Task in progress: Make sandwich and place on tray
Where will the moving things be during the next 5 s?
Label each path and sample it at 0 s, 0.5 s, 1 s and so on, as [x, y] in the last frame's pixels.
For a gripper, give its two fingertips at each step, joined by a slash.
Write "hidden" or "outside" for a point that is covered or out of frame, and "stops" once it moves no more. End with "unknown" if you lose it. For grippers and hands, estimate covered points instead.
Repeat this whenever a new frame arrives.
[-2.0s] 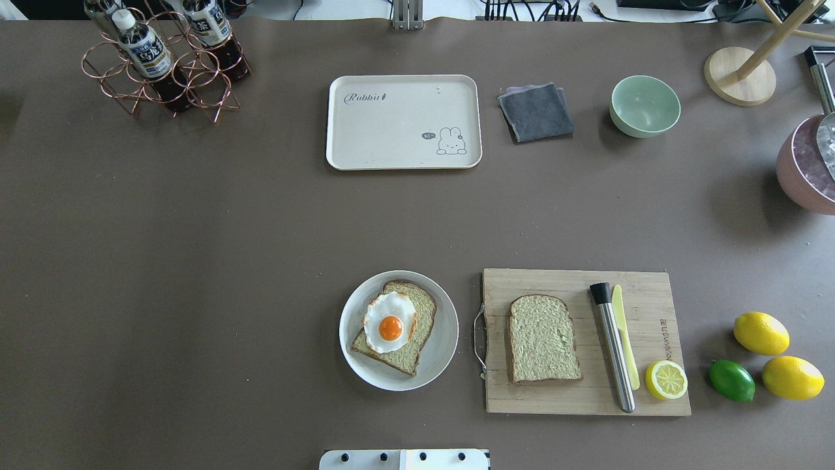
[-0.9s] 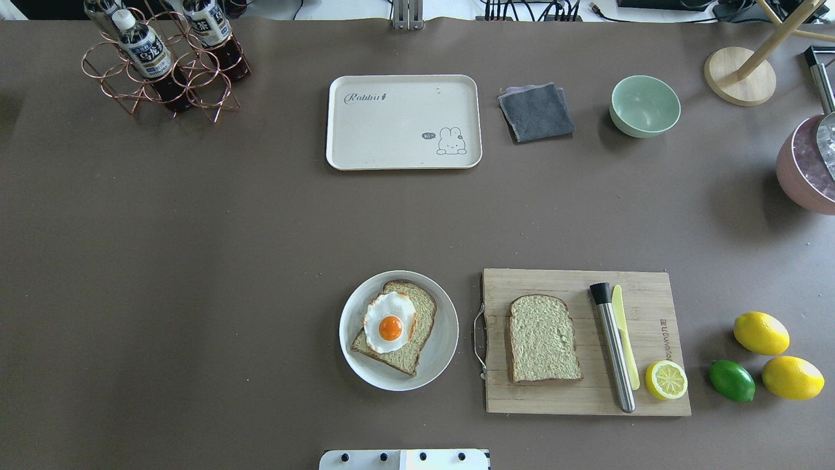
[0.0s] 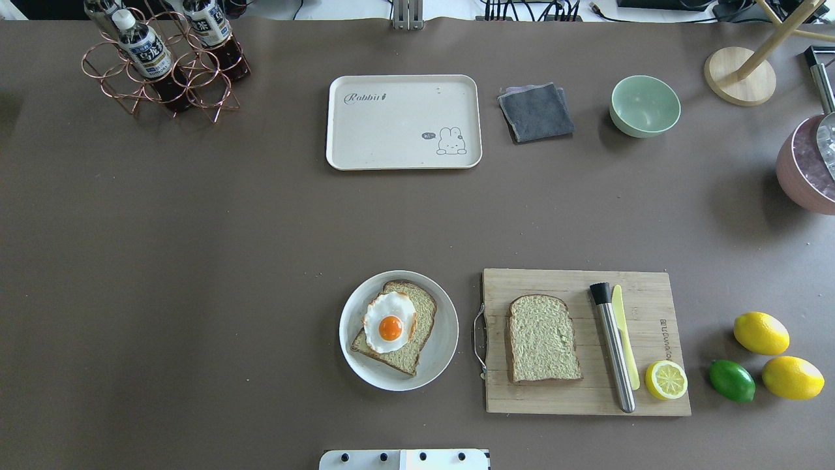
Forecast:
robot's left gripper: outside outside outside outside outside outside outside outside [4, 164]/[37, 147] [93, 186]/[126, 166] [162, 213]/[196, 190]
robot's right gripper: outside outside outside outside outside outside outside [809, 145]/outside [752, 154]/[791, 160] [699, 169]/[736, 183] [642, 182]/[680, 203]

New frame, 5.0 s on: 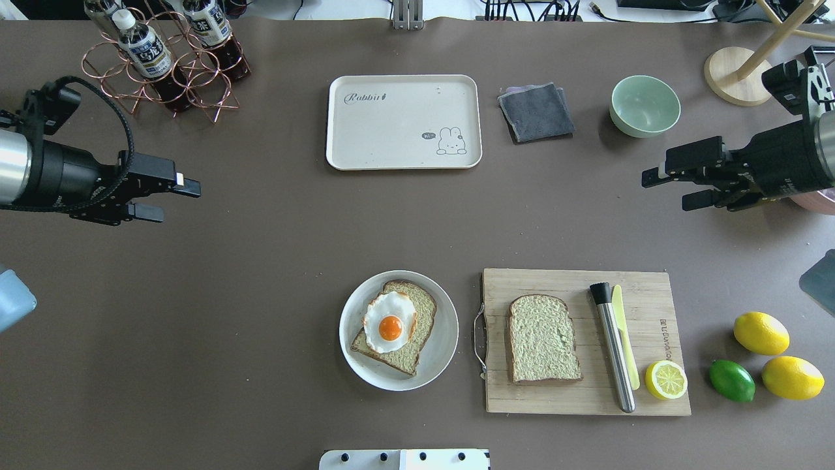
plain bread slice: [543, 339] [543, 339] [543, 339] [543, 339] [543, 339] [543, 339] [543, 339] [543, 339] [540, 337] [536, 334] [536, 309]
robot's left gripper: [162, 213]/[196, 190] [200, 251]/[235, 227] [219, 266]/[255, 242] [222, 266]/[258, 242] [222, 266]/[259, 242] [222, 265]/[259, 242] [222, 264]/[259, 241] [222, 264]/[259, 240] [222, 263]/[259, 240] [225, 259]/[262, 236] [227, 256]/[264, 233]
robot's right gripper: [642, 182]/[680, 203] [593, 203]/[633, 225] [574, 218]/[614, 241] [557, 259]/[599, 277] [557, 293]/[597, 306] [554, 312]/[590, 321] [554, 323]/[590, 331] [552, 332]/[587, 338] [556, 334]/[572, 337] [561, 329]/[563, 329] [561, 304]/[563, 304]

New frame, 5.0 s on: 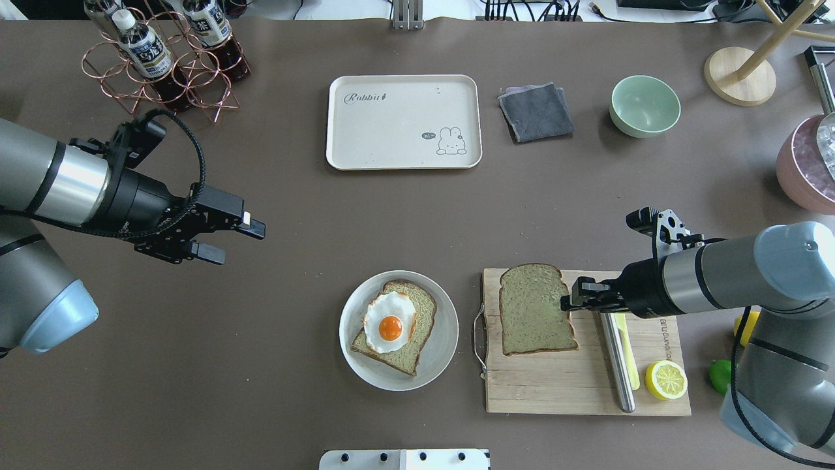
plain bread slice: [536, 309] [498, 289] [457, 297] [419, 304] [401, 312] [395, 321] stops
robot's right gripper: [561, 304]/[563, 304] [525, 282]/[527, 282] [479, 277]/[480, 277] [445, 300]/[446, 301] [427, 309]/[428, 310] [421, 321]/[422, 322] [420, 322]/[421, 323] [415, 322]/[418, 323] [400, 306]/[439, 319] [409, 273]/[452, 291] [440, 227]/[481, 250]

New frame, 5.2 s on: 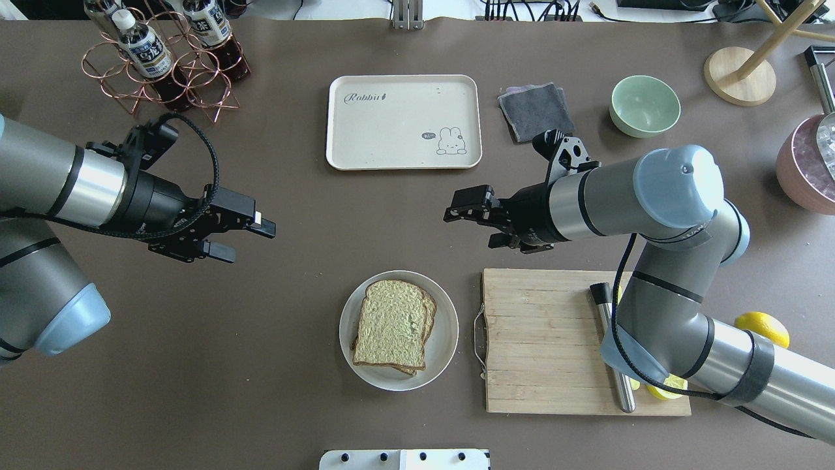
robot's left gripper: [238, 256]/[275, 233] [258, 281]/[296, 261] [273, 326]/[313, 309] [302, 350]/[342, 338] [302, 338]/[340, 330] [303, 334]/[336, 328] [321, 329]/[345, 325] [334, 330]/[350, 327] [337, 334]/[353, 331] [345, 336]/[354, 334] [349, 334]/[350, 333]
robot's right gripper: [448, 216]/[489, 240] [479, 190]/[519, 218] [495, 225]/[537, 245] [508, 231]/[550, 247] stops

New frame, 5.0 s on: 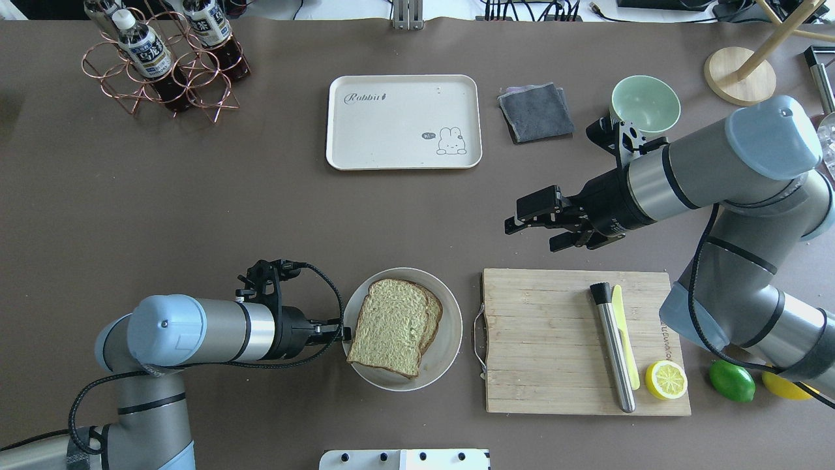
plain bread slice: [389, 328] [388, 315] [393, 281] [397, 246] [398, 206] [396, 161] [395, 136] [392, 117] [397, 113] stops
white round plate: [402, 329] [401, 318] [404, 284] [407, 250] [406, 210] [403, 165] [401, 141] [397, 120] [401, 115] stops
bread slice with egg topping: [399, 328] [398, 316] [401, 283] [404, 250] [403, 210] [399, 166] [398, 141] [395, 121] [399, 117] stops
robot's left gripper: [349, 334]/[350, 333] [348, 323]/[349, 323] [359, 298]/[360, 298] [353, 269]/[355, 268] [354, 219]/[355, 219] [351, 182]/[353, 181] [351, 170]/[353, 168] [353, 151]/[355, 150] [357, 133]/[358, 132] [367, 144]/[368, 142] [369, 150]/[370, 148]
robot's right gripper: [506, 229]/[548, 245] [504, 228]/[546, 244] [505, 224]/[546, 241] [506, 216]/[547, 234] [504, 215]/[545, 233] [507, 198]/[548, 216] [514, 166]/[554, 185] [512, 130]/[551, 154] [500, 104]/[537, 133] [492, 96]/[530, 126] [493, 94]/[530, 125]

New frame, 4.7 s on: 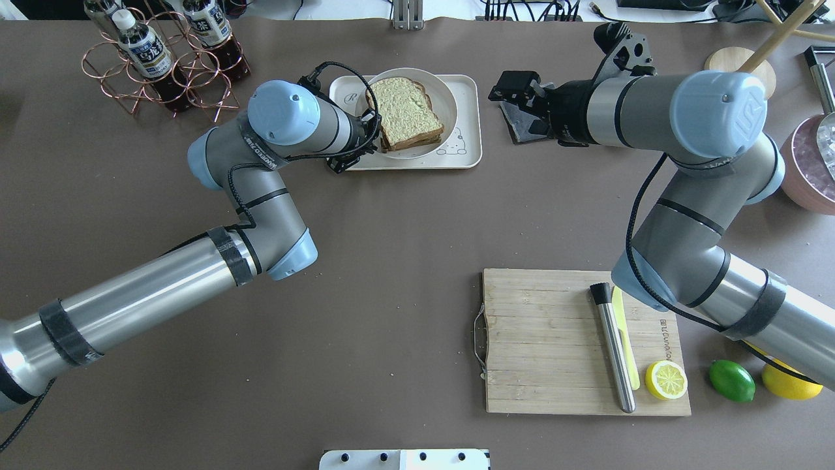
robot's left gripper: [370, 148]/[371, 147] [367, 148]/[368, 147] [357, 154]/[373, 134] [342, 147]/[371, 113] [321, 153]/[352, 119] [296, 161]/[330, 125] [249, 155]/[288, 120] [147, 129]/[197, 105] outside/[52, 100] outside outside
robot's right gripper: [493, 95]/[530, 126] [493, 94]/[530, 125] [492, 94]/[529, 125] [493, 92]/[529, 124] [495, 86]/[532, 119] [519, 73]/[556, 106] [573, 63]/[611, 92] [682, 78]/[726, 92] [796, 99]/outside outside outside

